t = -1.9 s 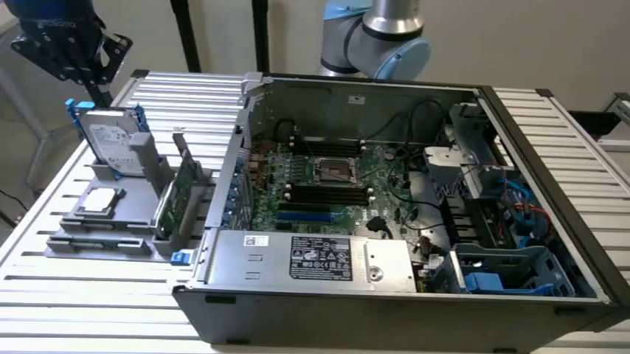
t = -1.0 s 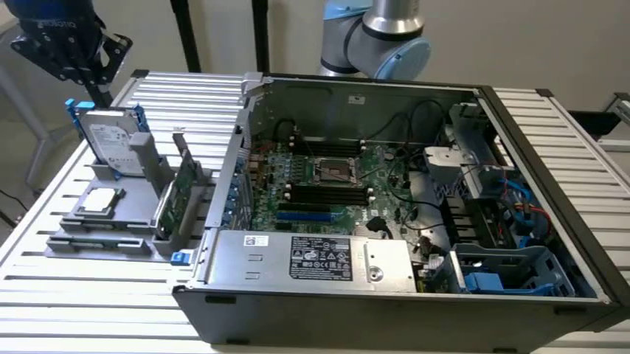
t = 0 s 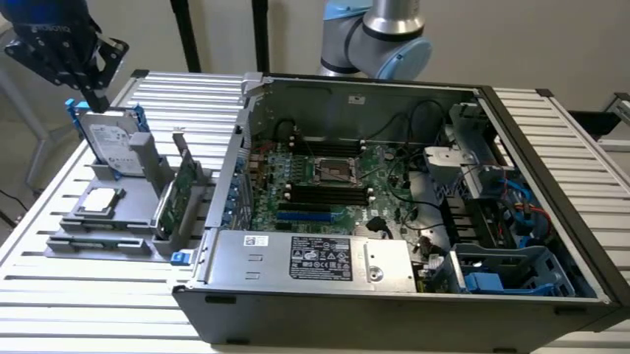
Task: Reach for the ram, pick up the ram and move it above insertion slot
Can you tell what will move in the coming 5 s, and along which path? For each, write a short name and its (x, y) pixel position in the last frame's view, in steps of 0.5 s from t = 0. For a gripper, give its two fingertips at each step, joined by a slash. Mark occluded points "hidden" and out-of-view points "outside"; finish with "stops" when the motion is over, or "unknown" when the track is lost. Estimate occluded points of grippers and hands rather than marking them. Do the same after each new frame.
gripper: (109, 106)/(109, 106) (102, 118)/(101, 118) (92, 131)/(92, 131) (80, 139)/(79, 139) (70, 148)/(69, 148) stops

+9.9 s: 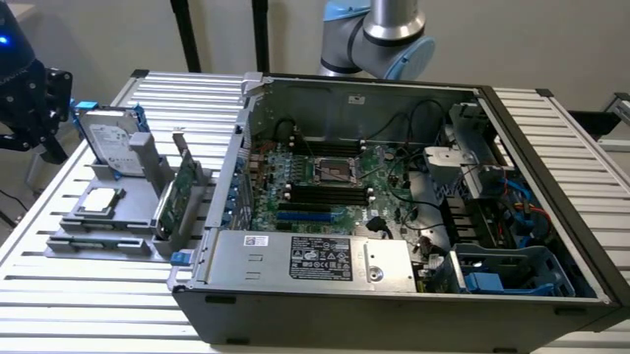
gripper: (65, 160)/(64, 160) (65, 160)/(64, 161) (65, 161)/(65, 162) (65, 162)/(65, 163) (66, 163)/(66, 163) (67, 162)/(66, 165) (70, 157)/(64, 172) (73, 161)/(67, 178) (76, 167)/(70, 184) (79, 173)/(73, 190) (80, 181)/(74, 198)

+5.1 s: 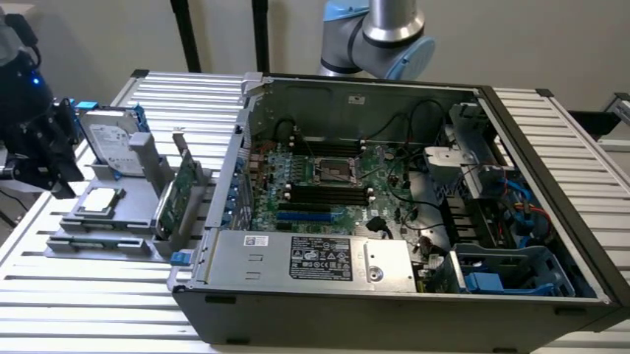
gripper: (80, 183)/(74, 200) (82, 191)/(75, 208) (84, 197)/(77, 215) (87, 202)/(79, 220) (90, 207)/(82, 224) (92, 211)/(85, 228) (95, 215)/(87, 232) (97, 219)/(89, 236) (99, 223)/(91, 240) (101, 228)/(93, 245) (102, 232)/(94, 248)

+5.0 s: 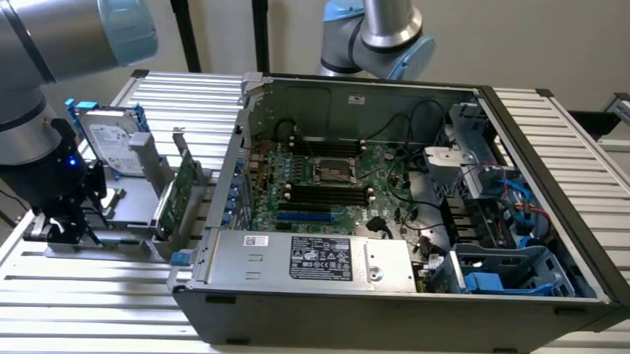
gripper: (102, 232)/(94, 248) (103, 235)/(95, 252) (105, 238)/(97, 255) (106, 237)/(99, 253) (106, 238)/(99, 254) (105, 240)/(98, 256) (105, 240)/(98, 256) (102, 247)/(101, 250) stops

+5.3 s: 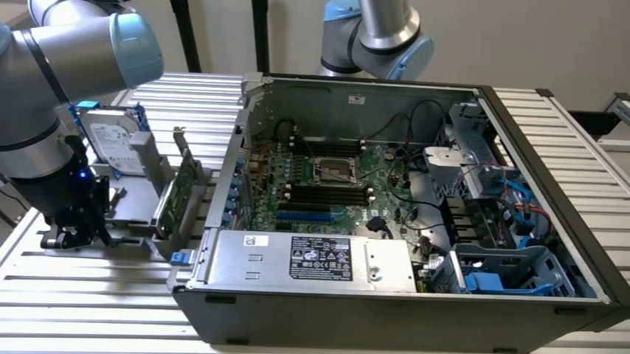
green RAM module: (96, 244) (94, 240) (91, 236) (88, 232) (84, 226) (80, 217) (82, 207) (86, 195) (92, 184) (101, 173) (109, 161)
gripper: (102, 247)/(101, 249) (102, 247)/(101, 249) (101, 245)/(100, 247) (97, 239)/(96, 241) (92, 230)/(90, 232) (88, 220)/(87, 223) (93, 209)/(92, 212) (100, 197)/(99, 200) (108, 184)/(107, 187) (115, 171)/(114, 174) (128, 159)/(127, 161)

